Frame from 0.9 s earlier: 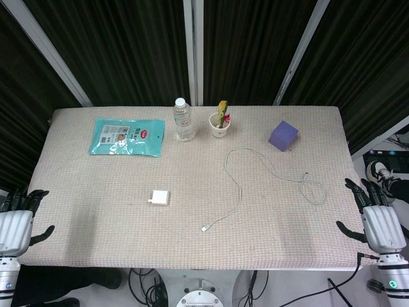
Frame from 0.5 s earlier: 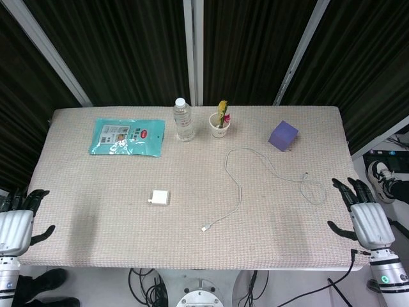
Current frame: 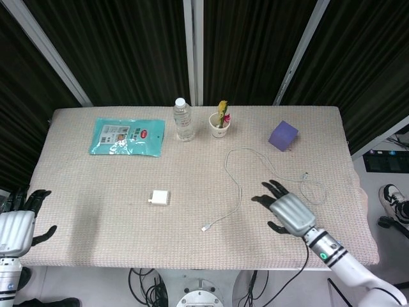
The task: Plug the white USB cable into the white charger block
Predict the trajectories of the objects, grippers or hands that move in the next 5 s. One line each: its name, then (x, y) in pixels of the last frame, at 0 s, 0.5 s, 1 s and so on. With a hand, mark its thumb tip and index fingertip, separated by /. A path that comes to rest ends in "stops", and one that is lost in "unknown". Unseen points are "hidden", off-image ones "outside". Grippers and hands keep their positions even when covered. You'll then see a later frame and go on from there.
white USB cable: (270, 180) (270, 180) (270, 180) (270, 180) (270, 180) (270, 179) (274, 175) (277, 171) stops
left robot hand: (56, 227)/(50, 192) (54, 228)/(49, 194) (55, 228)/(50, 193) (55, 228)/(50, 193) (54, 228)/(50, 193) (58, 223)/(54, 189) (94, 209)/(100, 176) (143, 207)/(153, 181) (152, 205)/(159, 184) (154, 204)/(159, 186) (157, 203)/(161, 187)
right robot hand: (268, 223)/(252, 199) (220, 228)/(208, 216) (213, 229)/(204, 220) (209, 229)/(202, 222) (208, 229)/(202, 223) (210, 224)/(204, 216) (233, 200)/(228, 193) (251, 183)/(248, 177) (255, 182)/(252, 176) stops

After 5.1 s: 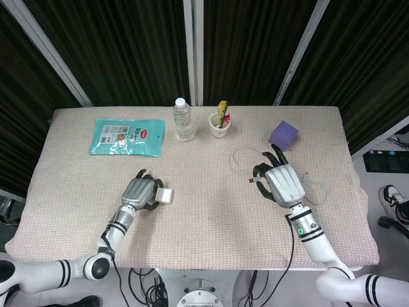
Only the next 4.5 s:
white charger block: (164, 195) (164, 188) (167, 175) (172, 168) (174, 168) (176, 168) (176, 166) (176, 166) (171, 167) (161, 175)
white USB cable: (278, 171) (276, 170) (271, 170) (265, 169) (263, 169) (263, 169) (262, 169) (261, 169) (261, 169) (258, 173)
left robot hand: (158, 203)/(162, 187) (158, 196)/(161, 180) (162, 184)/(164, 167) (167, 177)/(168, 160) (169, 177)/(170, 160) (171, 177)/(172, 159) (172, 175)/(173, 157) (173, 175)/(174, 157) (169, 176)/(170, 158) (157, 183)/(158, 167)
right robot hand: (258, 182)/(254, 177) (247, 179)/(244, 173) (222, 178)/(219, 172) (199, 173)/(197, 168) (194, 170)/(191, 164) (190, 170)/(187, 164) (189, 168)/(187, 162) (187, 169)/(185, 163) (190, 178)/(184, 147) (217, 178)/(211, 137)

